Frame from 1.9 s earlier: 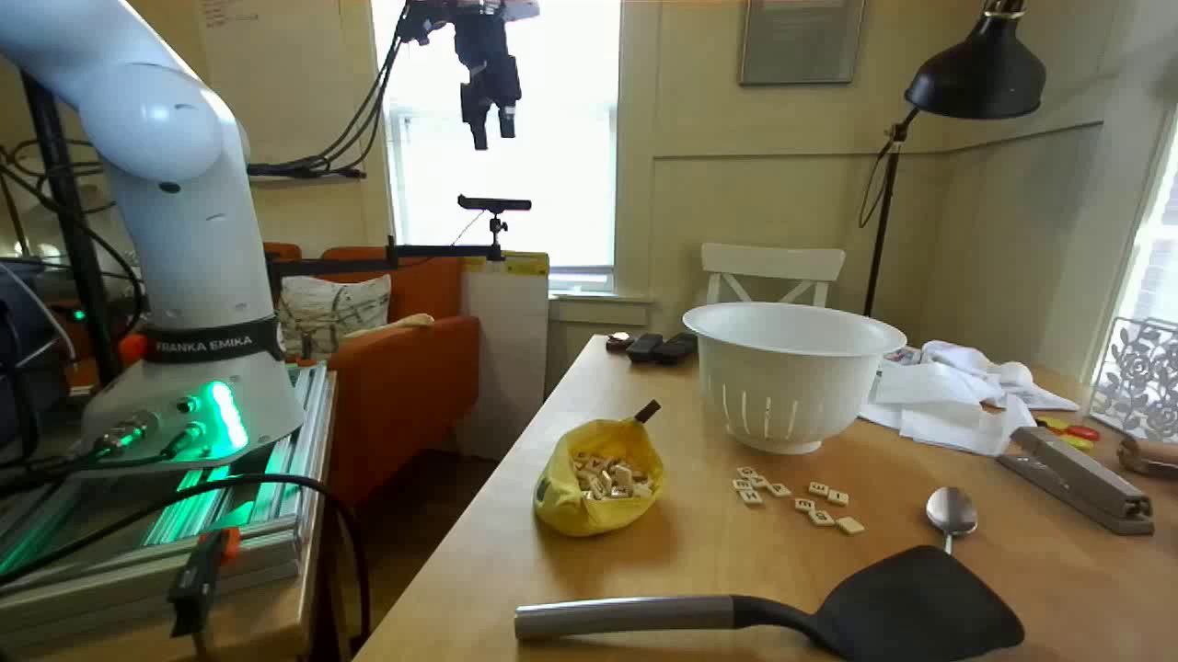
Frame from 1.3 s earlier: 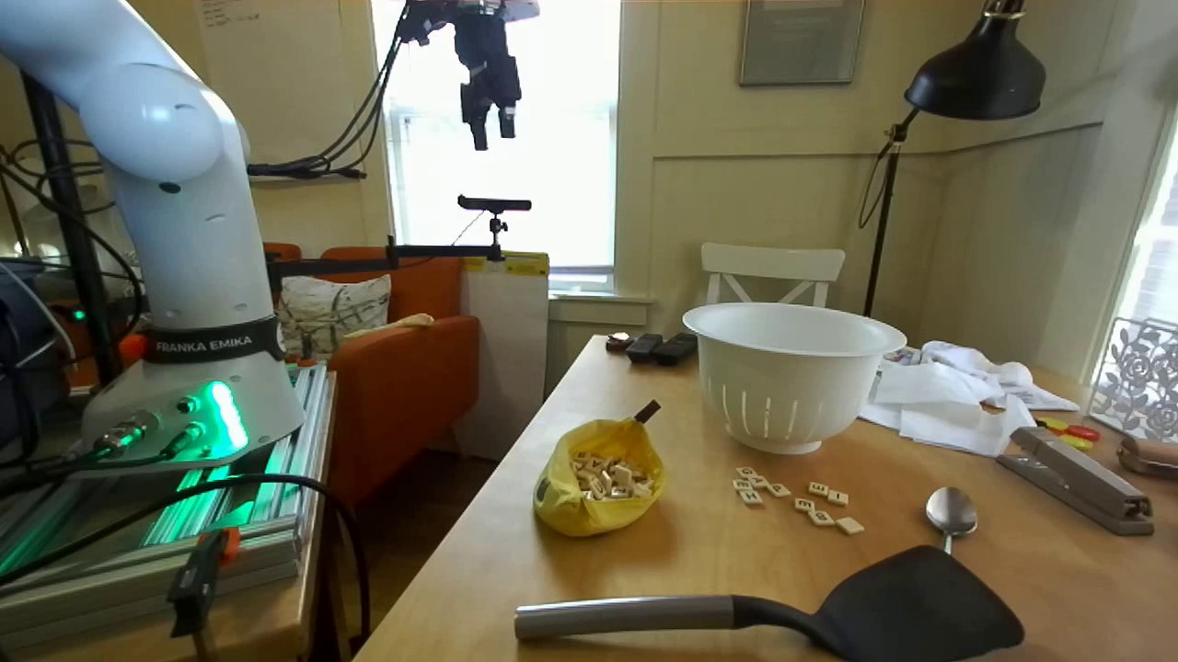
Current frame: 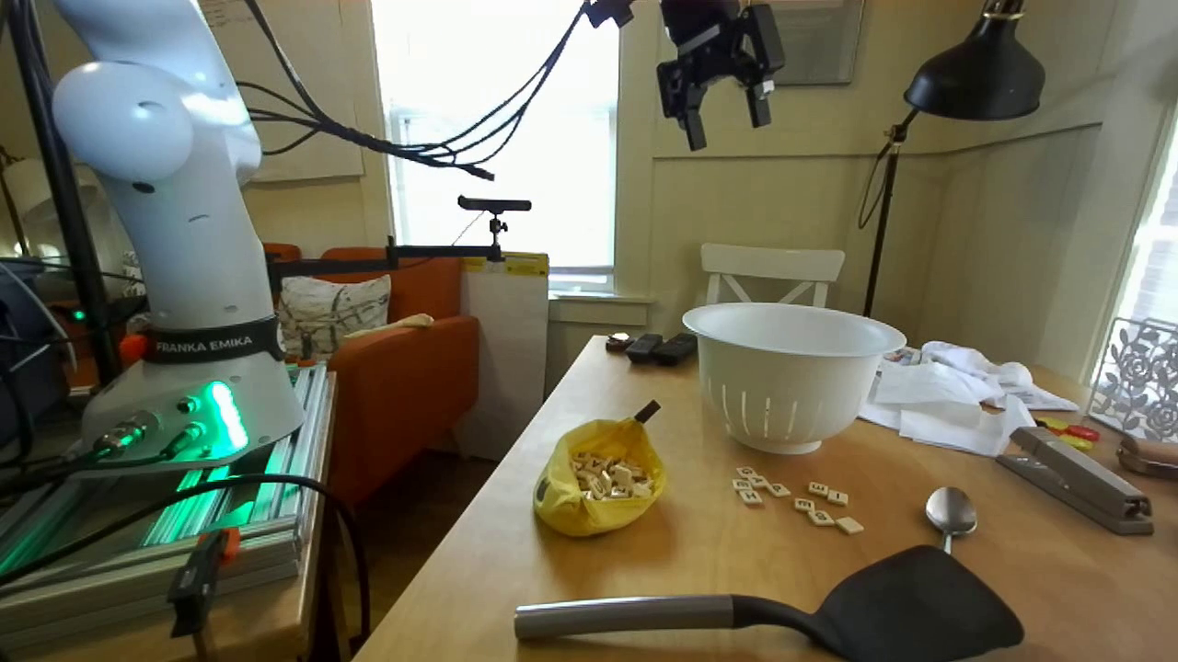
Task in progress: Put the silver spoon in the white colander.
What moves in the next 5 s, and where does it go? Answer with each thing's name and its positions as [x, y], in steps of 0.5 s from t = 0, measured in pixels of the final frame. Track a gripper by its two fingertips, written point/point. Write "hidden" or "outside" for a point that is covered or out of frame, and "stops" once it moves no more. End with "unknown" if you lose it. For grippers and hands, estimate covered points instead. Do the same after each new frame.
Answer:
gripper: [763, 124]/[704, 147] [792, 129]/[731, 153] [828, 151]/[759, 170] [961, 221]/[857, 232] [1025, 360]/[908, 343] [1038, 377]/[919, 358] [1021, 484]/[901, 443] [978, 498]/[869, 462] [976, 528]/[866, 493] [958, 557]/[893, 533] [967, 560]/[905, 538]

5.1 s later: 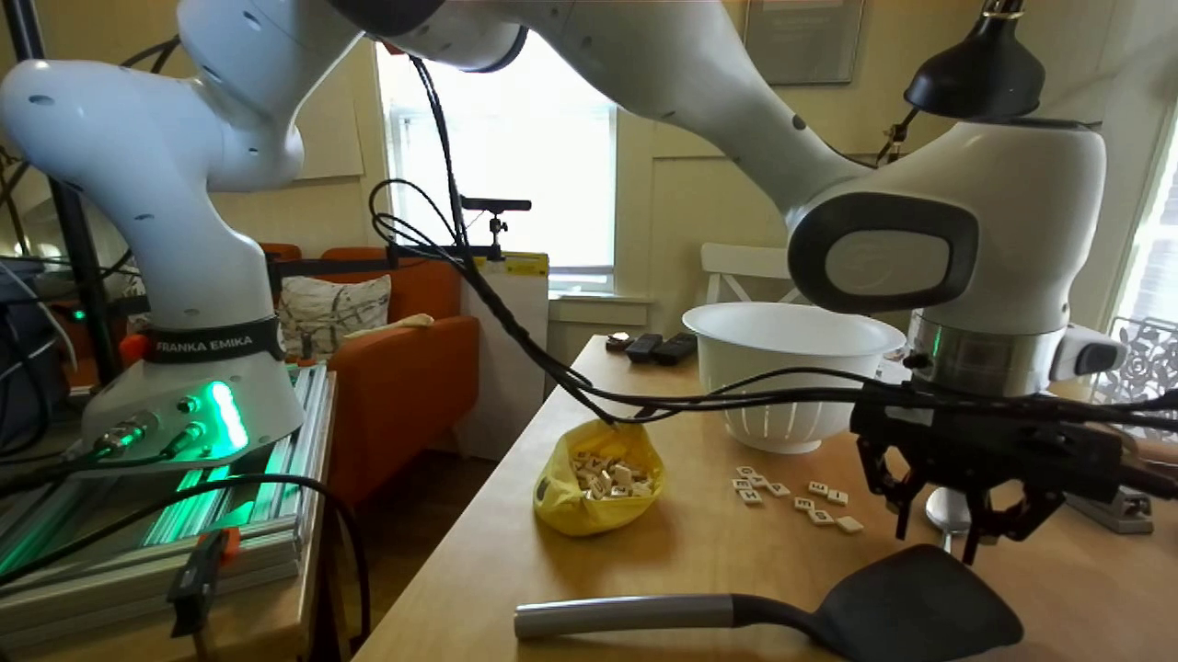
silver spoon: [950, 530] [913, 530] [888, 528] [884, 526] [886, 526] [887, 526] [887, 526] [887, 526] [887, 526] [896, 528] [921, 414]
gripper: [965, 560]/[903, 537] [934, 566]/[878, 543] [870, 547]/[821, 518] [956, 558]/[888, 526] [923, 561]/[873, 528] [927, 520]/[886, 493] [889, 528]/[851, 499] [894, 523]/[856, 494] [898, 540]/[867, 516] [886, 540]/[878, 533] [930, 453]/[920, 448]

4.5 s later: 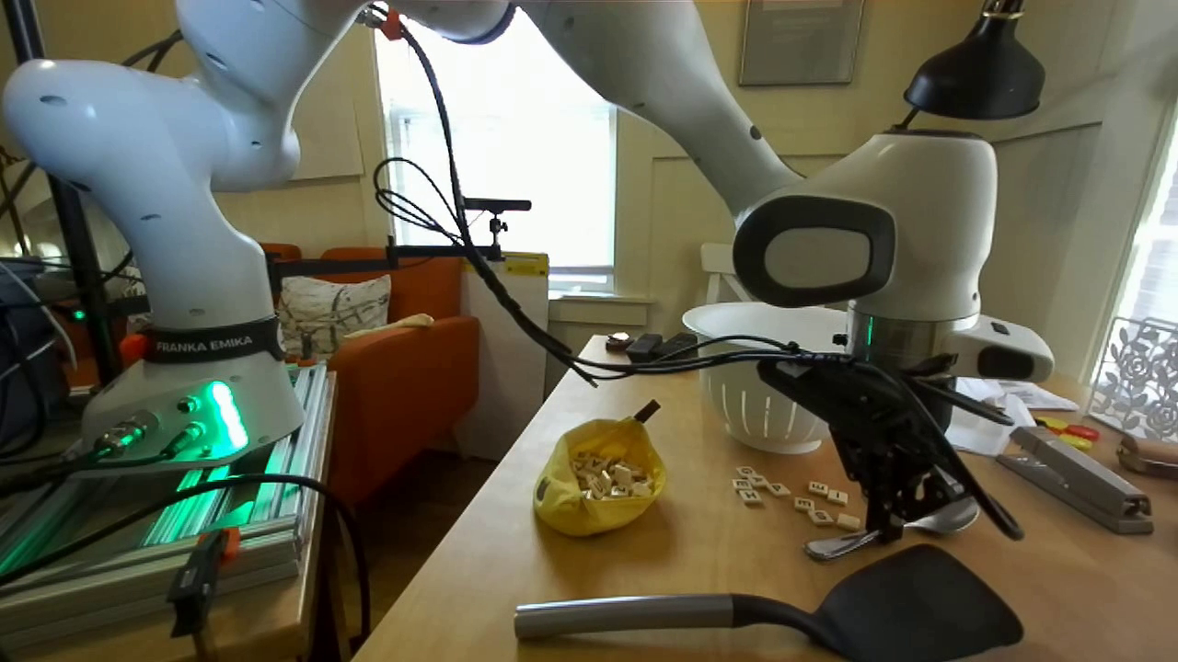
silver spoon: [896, 528] [922, 406] [948, 285] [854, 254] [771, 281] [741, 307] [751, 309] [787, 321] [806, 344] hidden hidden
gripper: [886, 540]/[878, 533] [935, 442]/[924, 438] [966, 290]/[952, 290] [858, 258]/[846, 258] [773, 290]/[763, 291] [750, 309]/[743, 312] [757, 309]/[750, 312] [795, 319]/[789, 322] [812, 345]/[806, 348] [822, 373]/[817, 376] [826, 386]/[821, 389]

